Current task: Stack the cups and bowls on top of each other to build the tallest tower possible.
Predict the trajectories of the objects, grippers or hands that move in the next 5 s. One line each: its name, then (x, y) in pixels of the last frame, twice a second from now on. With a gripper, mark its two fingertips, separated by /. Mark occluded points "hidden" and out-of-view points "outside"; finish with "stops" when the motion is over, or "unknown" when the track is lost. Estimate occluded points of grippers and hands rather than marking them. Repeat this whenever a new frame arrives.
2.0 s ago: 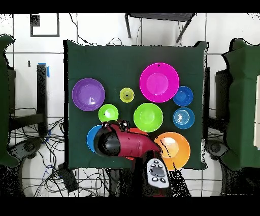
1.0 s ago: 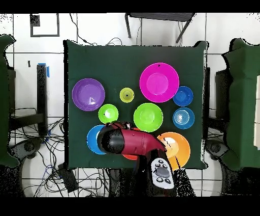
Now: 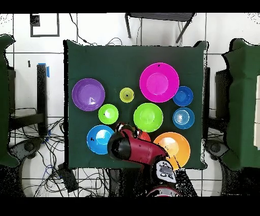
gripper: (128, 123)/(135, 126) (128, 125)/(135, 129) (126, 129)/(133, 134) (125, 134)/(131, 139) (128, 136)/(133, 141) (128, 137)/(133, 142) (128, 137)/(133, 142) (125, 138)/(131, 143) (125, 139)/(130, 144) (126, 138)/(132, 143) (125, 136)/(131, 142)

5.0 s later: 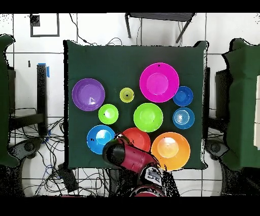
gripper: (125, 136)/(131, 142) (124, 131)/(130, 136) (123, 130)/(129, 136) (122, 132)/(127, 137) (121, 132)/(126, 138) (119, 132)/(124, 137) (119, 133)/(124, 139) (118, 136)/(123, 141) (117, 139)/(123, 144) (120, 139)/(126, 144) (122, 137)/(128, 141)

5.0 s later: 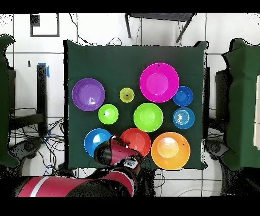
red bowl: (135, 144) (139, 145) (139, 146) (132, 150) (130, 145) (131, 135) (135, 127) (143, 117) (149, 114) stops
gripper: (122, 137)/(128, 141) (127, 136)/(127, 136) (128, 137)/(128, 137) (121, 144)/(121, 144) (119, 139)/(119, 139) (120, 127)/(120, 127) (124, 117)/(124, 117) (130, 108)/(130, 108) (137, 105)/(137, 105) (141, 106)/(141, 106) (138, 108)/(141, 109)

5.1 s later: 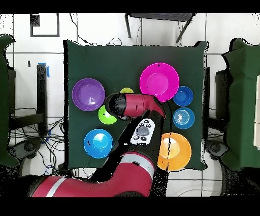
gripper: (137, 107)/(141, 110) (133, 107)/(140, 111) (133, 104)/(139, 109) (129, 104)/(135, 108) (127, 104)/(134, 108) (128, 106)/(134, 109) (128, 106)/(135, 109) (128, 108)/(135, 111) (129, 112)/(136, 116) (128, 110)/(135, 114) (124, 106)/(131, 110)

